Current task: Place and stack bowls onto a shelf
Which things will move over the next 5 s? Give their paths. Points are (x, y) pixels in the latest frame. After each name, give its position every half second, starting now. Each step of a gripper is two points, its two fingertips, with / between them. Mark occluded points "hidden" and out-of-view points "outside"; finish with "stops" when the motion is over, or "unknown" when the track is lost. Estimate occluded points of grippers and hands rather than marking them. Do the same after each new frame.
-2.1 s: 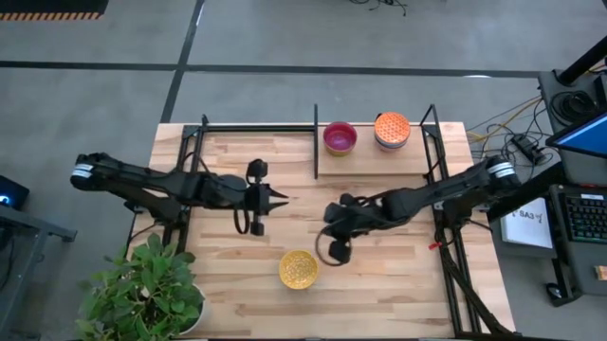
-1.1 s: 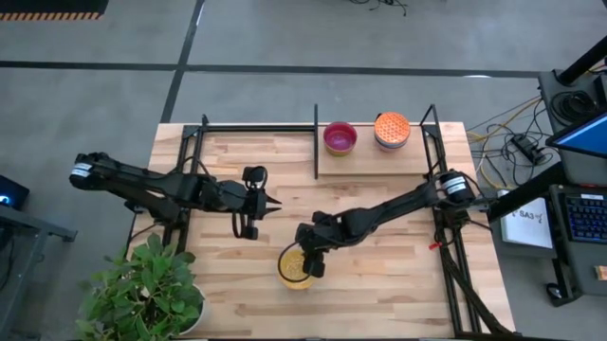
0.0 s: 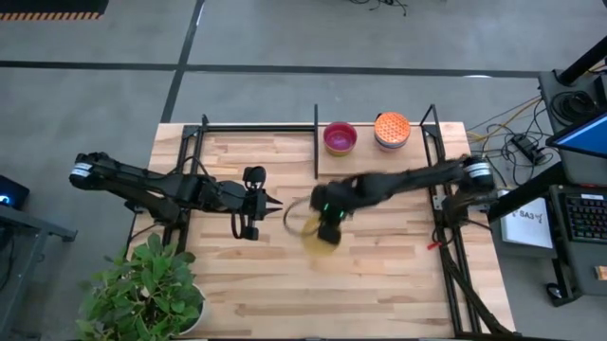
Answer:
yellow patterned bowl: (321, 235) (358, 143) (391, 121) stops
robot's left gripper: (282, 205)/(282, 208) (282, 205)/(282, 208) (282, 205)/(282, 208) (282, 205)/(282, 208) (282, 205)/(282, 208) (282, 205)/(282, 208) (282, 205)/(282, 208) (282, 205)/(282, 208) (282, 205)/(282, 208) (277, 209)/(277, 212) (243, 233)/(242, 236)
robot's right gripper: (320, 220)/(320, 219) (366, 136)/(366, 136) (402, 118)/(402, 118) (399, 120)/(404, 120) (400, 110)/(409, 109) (376, 103)/(376, 103) (371, 115)/(371, 115) (373, 118)/(373, 118) (383, 111)/(384, 111) (374, 137)/(374, 137) (378, 169)/(378, 169)

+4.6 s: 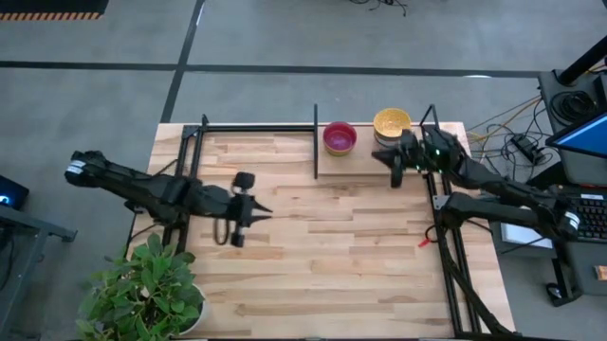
robot's left gripper: (273, 213)/(273, 216) (238, 228)/(238, 231) (238, 198)/(238, 201) (230, 208)/(229, 211) stops
robot's right gripper: (372, 151)/(372, 151) (379, 171)/(379, 171) (382, 175)/(382, 175) (391, 181)/(391, 181) (385, 191)/(385, 191) stops

